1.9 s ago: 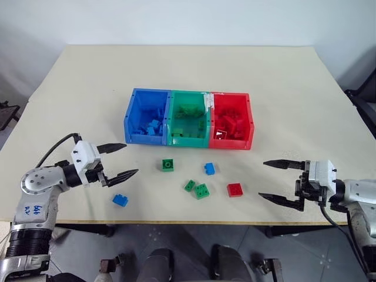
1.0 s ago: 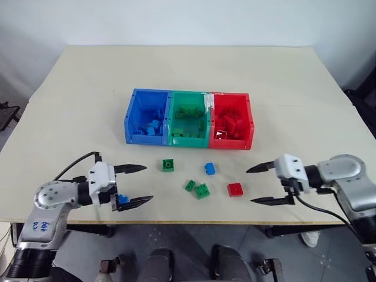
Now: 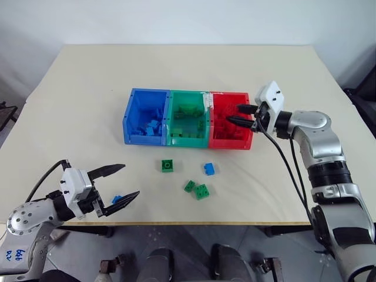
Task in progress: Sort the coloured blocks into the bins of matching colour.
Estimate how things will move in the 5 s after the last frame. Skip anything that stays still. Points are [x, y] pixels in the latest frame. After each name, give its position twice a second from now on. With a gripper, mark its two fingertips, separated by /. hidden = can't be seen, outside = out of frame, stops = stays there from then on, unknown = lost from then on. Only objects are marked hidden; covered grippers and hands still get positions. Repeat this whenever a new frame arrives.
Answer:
small blue block: [209, 169] [210, 169] [206, 169] [207, 169] [208, 169] [187, 153] [166, 137] [149, 124] stops
green square studded block: [201, 192] [203, 192] [198, 192] [200, 192] [201, 192] [200, 193] [198, 193] [197, 193] [199, 192] [196, 180] [190, 150]
blue square block: [119, 201] [121, 202] [117, 203] [118, 203] [119, 202] [117, 204] [115, 206] stops
left gripper: [126, 165]/[140, 191] [126, 160]/[140, 187] [164, 161]/[170, 190] [148, 167]/[157, 195] [136, 169]/[148, 196] [130, 165]/[143, 191] [124, 161]/[139, 185] [121, 159]/[136, 182] [145, 156]/[155, 182] [145, 157]/[155, 184] [131, 160]/[145, 184]
right gripper: [236, 106]/[226, 118] [241, 107]/[228, 128] [274, 153]/[267, 179] [235, 158]/[231, 178] [203, 164]/[203, 176] [202, 148]/[200, 165] [201, 131]/[197, 155] [213, 126]/[207, 156] [237, 155]/[234, 185] [225, 158]/[225, 186] [207, 134]/[204, 156]

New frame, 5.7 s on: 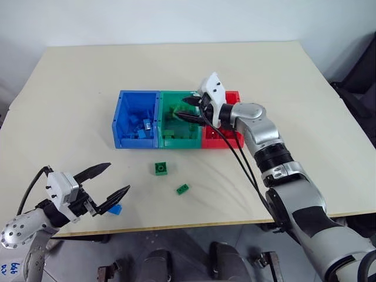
red square block: hidden hidden [227, 109] [228, 109] [230, 109] hidden hidden [226, 109] [230, 110] [234, 110] [236, 110]
small blue block: [147, 124] [149, 124] [149, 124] [150, 124] [151, 123] [148, 124] [147, 124] [147, 124] [151, 123] [155, 122] [158, 122]
green square studded block: [180, 109] [184, 127] [184, 128] [186, 128] [186, 128] [184, 129] [183, 128] [185, 128] [189, 128] [192, 128] [196, 127]
small green block: [183, 189] [184, 189] [183, 189] [185, 189] [184, 180] [176, 137] [172, 116] [170, 117] [174, 116] [178, 116] [180, 116]
green square hollow block: [161, 169] [162, 168] [162, 168] [163, 168] [164, 168] [162, 168] [161, 169] [161, 169] [165, 169] [169, 169] [177, 149]
blue square block: [113, 209] [115, 207] [115, 207] [116, 206] [116, 205] [114, 208] [113, 209] [113, 209] [117, 206] [120, 203] [122, 201]
left gripper: [111, 163]/[130, 185] [133, 159]/[147, 183] [156, 151]/[166, 178] [138, 167]/[148, 194] [123, 177]/[134, 204] [121, 164]/[136, 189] [110, 162]/[127, 184] [86, 162]/[104, 182] [120, 163]/[132, 179] [154, 164]/[160, 177] [171, 145]/[177, 157]
right gripper: [182, 100]/[175, 113] [224, 132]/[218, 155] [266, 166]/[263, 193] [221, 173]/[222, 196] [185, 171]/[188, 188] [181, 133]/[180, 143] [192, 123]/[190, 138] [228, 157]/[227, 187] [230, 163]/[226, 193] [232, 170]/[226, 200] [248, 163]/[235, 191]

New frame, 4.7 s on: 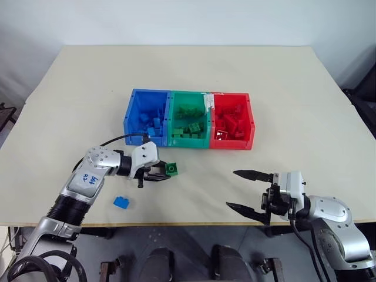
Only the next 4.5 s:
green square studded block: [194, 127] [196, 127] [194, 127] [183, 123] stops
green square hollow block: [171, 169] [181, 130] [192, 130] [191, 133] stops
blue square block: [121, 202] [123, 201] [121, 202] [116, 206] [117, 204] [118, 202] [120, 199] [141, 136] [151, 116] [152, 120]
left gripper: [167, 164]/[171, 176] [174, 127]/[181, 140] [184, 102]/[196, 118] [99, 147]/[112, 170] [108, 163]/[115, 183] [117, 178]/[117, 196] [125, 193]/[123, 204] [140, 130]/[145, 139] [139, 103]/[152, 116] [128, 112]/[142, 129]
right gripper: [233, 172]/[226, 203] [262, 153]/[244, 179] [266, 132]/[244, 157] [219, 153]/[215, 186] [225, 160]/[223, 193] [232, 167]/[231, 200] [237, 170]/[236, 204] [246, 152]/[235, 181] [251, 142]/[237, 168] [250, 143]/[236, 170]

